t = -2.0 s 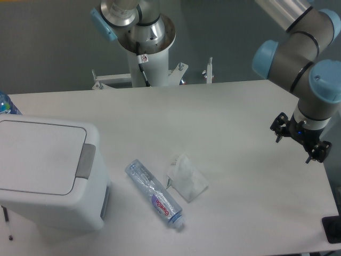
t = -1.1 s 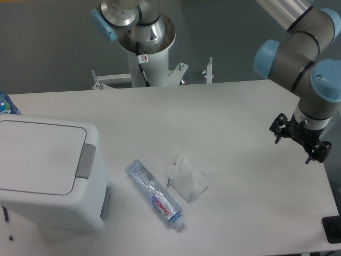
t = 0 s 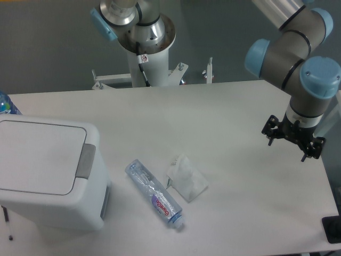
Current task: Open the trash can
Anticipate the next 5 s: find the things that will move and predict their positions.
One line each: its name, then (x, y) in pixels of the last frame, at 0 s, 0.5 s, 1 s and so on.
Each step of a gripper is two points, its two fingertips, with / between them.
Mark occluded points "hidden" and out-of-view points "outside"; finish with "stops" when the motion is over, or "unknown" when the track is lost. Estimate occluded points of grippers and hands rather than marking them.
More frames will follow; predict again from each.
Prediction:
gripper: (304, 157)/(273, 143) (286, 160)/(254, 148) (266, 161)/(231, 151) (233, 170)/(197, 160) (197, 167)/(157, 156) (178, 167)/(139, 155) (161, 163)/(120, 149) (155, 167)/(115, 154) (149, 169)/(109, 158) (135, 172)/(94, 163) (133, 173)/(93, 164)

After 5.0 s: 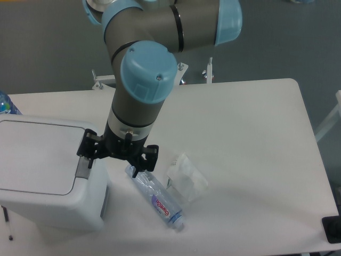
white trash can lid: (38, 157) (38, 157) (38, 157) (38, 157) (33, 154) (6, 139) (3, 138) stops
gripper: (133, 173)/(93, 164) (130, 172)/(90, 163) (129, 172)/(90, 163) (130, 172)/(90, 164) (129, 171)/(89, 163) (129, 172)/(89, 164) (129, 172)/(89, 163) (146, 170)/(104, 162) (201, 181)/(159, 170) (251, 181)/(216, 167) (277, 170)/(247, 152)

